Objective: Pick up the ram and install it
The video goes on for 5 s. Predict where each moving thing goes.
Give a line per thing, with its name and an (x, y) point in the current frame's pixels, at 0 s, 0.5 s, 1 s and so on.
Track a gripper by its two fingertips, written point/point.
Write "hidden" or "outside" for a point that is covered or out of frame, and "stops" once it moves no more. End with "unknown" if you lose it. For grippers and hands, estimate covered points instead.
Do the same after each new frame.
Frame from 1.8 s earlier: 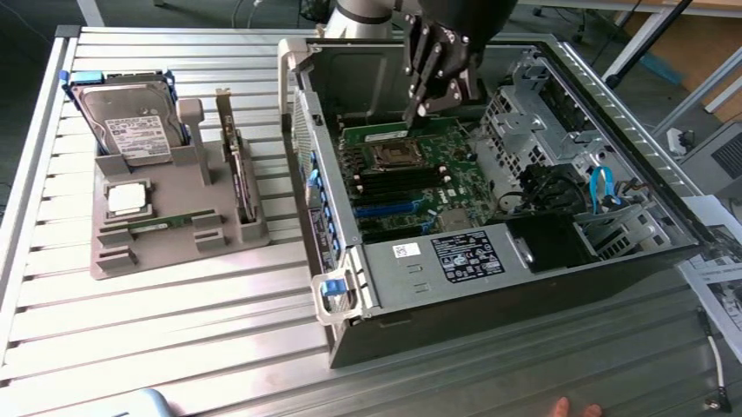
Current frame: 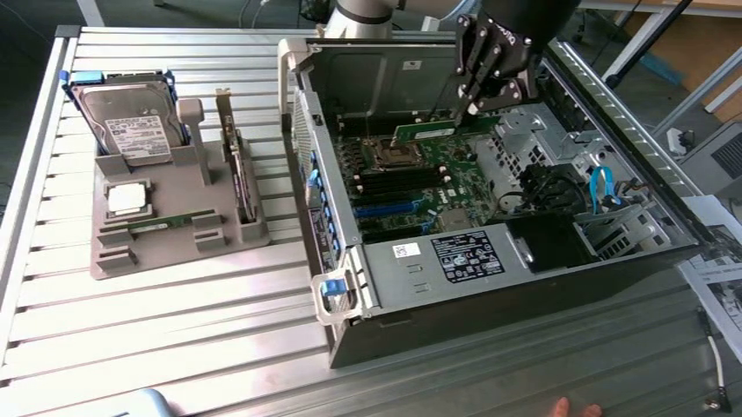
green RAM stick: (448, 129) (449, 129) (447, 131) (445, 135) (444, 136) (443, 136) (441, 132) (437, 126) stops
black robot gripper: (460, 124)/(457, 117) (461, 125)/(457, 118) (459, 128)/(456, 121) (457, 131)/(454, 124) (455, 133)/(452, 126) (455, 131)/(451, 124) (452, 127)/(449, 120) (449, 121)/(446, 115) stops

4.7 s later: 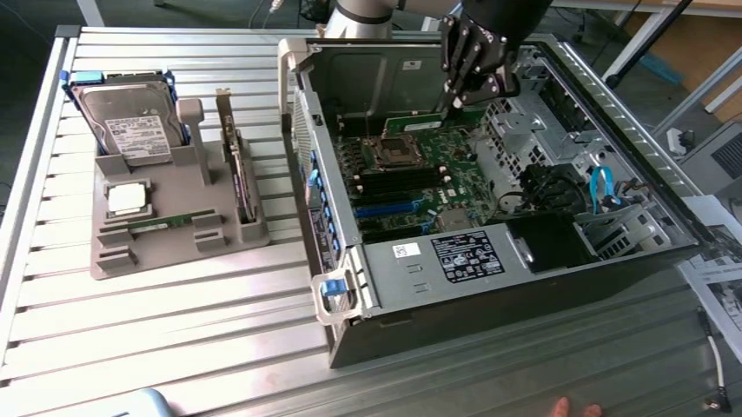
green RAM stick: (435, 120) (434, 122) (434, 123) (434, 123) (433, 125) (431, 127) (430, 132) stops
black robot gripper: (446, 116)/(443, 110) (446, 117)/(442, 111) (445, 118)/(442, 112) (445, 118)/(442, 112) (444, 120)/(440, 114) (442, 123)/(438, 117) (440, 128)/(436, 121) stops

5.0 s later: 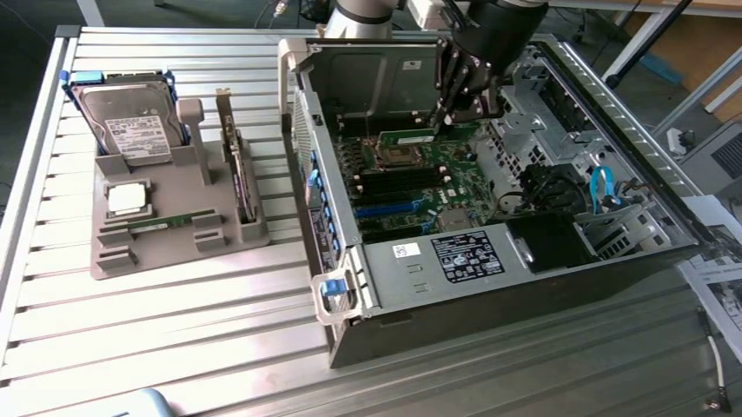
green RAM stick: (428, 136) (430, 136) (433, 136) (433, 138) (432, 142) (430, 145) (429, 149) (427, 153) (425, 158) stops
black robot gripper: (437, 132)/(434, 125) (440, 133)/(437, 126) (444, 134)/(442, 127) (443, 136)/(441, 129) (442, 139)/(440, 132) (440, 143)/(438, 136) (438, 147)/(436, 140) (436, 151)/(434, 144) (434, 156)/(432, 149) stops

